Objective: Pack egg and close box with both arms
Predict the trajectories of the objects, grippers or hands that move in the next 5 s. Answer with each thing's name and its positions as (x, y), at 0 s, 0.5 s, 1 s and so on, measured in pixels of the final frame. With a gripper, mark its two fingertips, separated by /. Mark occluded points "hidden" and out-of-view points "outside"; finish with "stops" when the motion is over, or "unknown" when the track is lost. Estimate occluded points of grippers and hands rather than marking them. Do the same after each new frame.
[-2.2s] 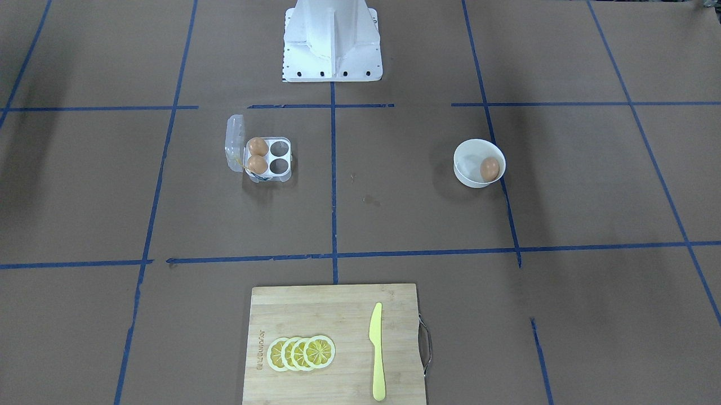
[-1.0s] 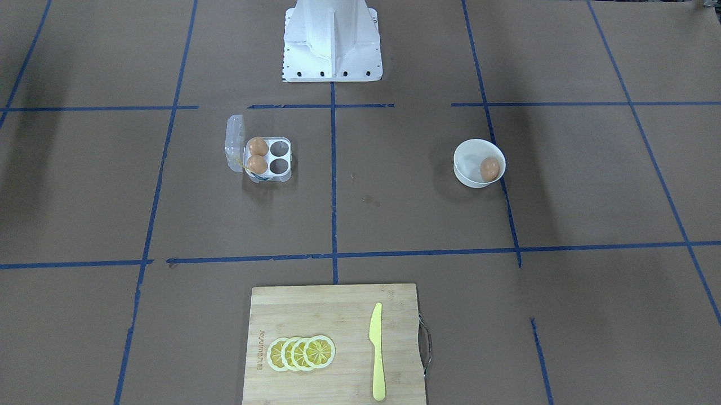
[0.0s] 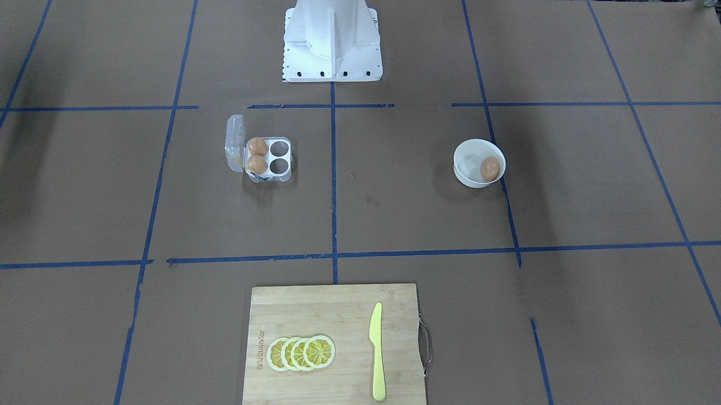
robot's left gripper: outside (719, 199)/(669, 171) (624, 191)/(581, 171) (557, 174)/(520, 163) (512, 162)/(483, 157) (505, 164)/(476, 159) (499, 168)/(470, 163) (497, 168)/(469, 163) (496, 168)/(468, 163) stops

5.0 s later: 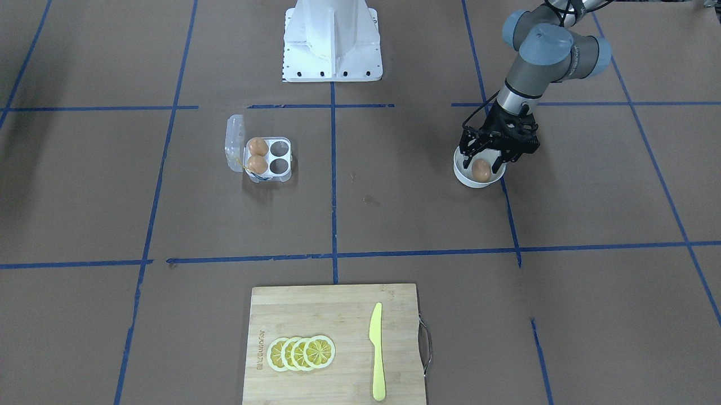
brown egg: (481, 170) (482, 170) (482, 170) (482, 167) (481, 164) (452, 160) (405, 154) (359, 149) (331, 145) (302, 142) (276, 138)
robot's left gripper: (492, 172)/(465, 167) (492, 173)/(467, 169) (491, 174)/(468, 170) (486, 174)/(469, 170) (485, 168)/(467, 164) (477, 167)/(458, 162) (420, 166)/(401, 156) (362, 158)/(347, 141) (308, 142)/(297, 123) (289, 145)/(279, 128) (278, 153)/(269, 137)

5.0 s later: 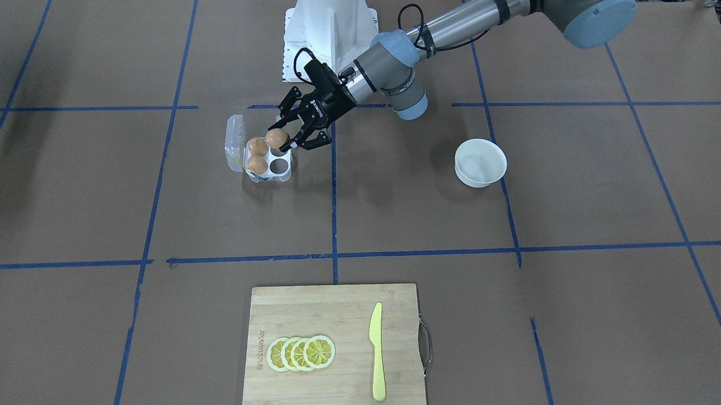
robot's left gripper: (278, 153)/(269, 137) (274, 150)/(265, 134) (273, 149)/(265, 133) (273, 148)/(264, 132) (273, 148)/(263, 130) (272, 146)/(260, 124) (269, 138)/(250, 104) (294, 136)/(270, 101) (417, 161)/(376, 132) (626, 188)/(569, 167) outside

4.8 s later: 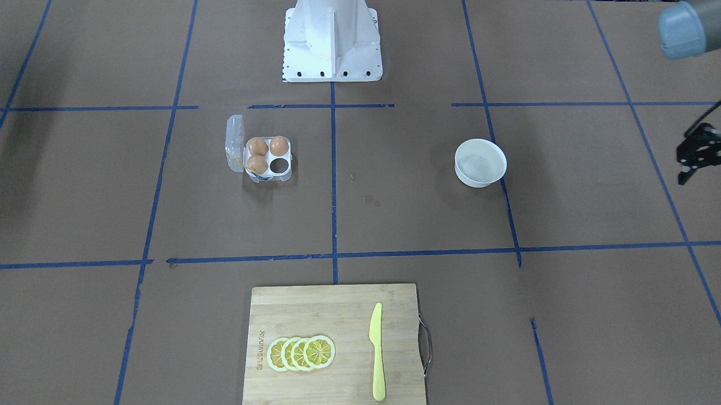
robot's left gripper: outside/(681, 182) outside outside stops
robot's right gripper: outside outside (56, 148)/(15, 154) (155, 149)/(118, 154) (245, 142)/(211, 148) (289, 120)/(255, 131) (258, 140)/(220, 143) (182, 148)/(137, 153) (27, 155)/outside outside outside

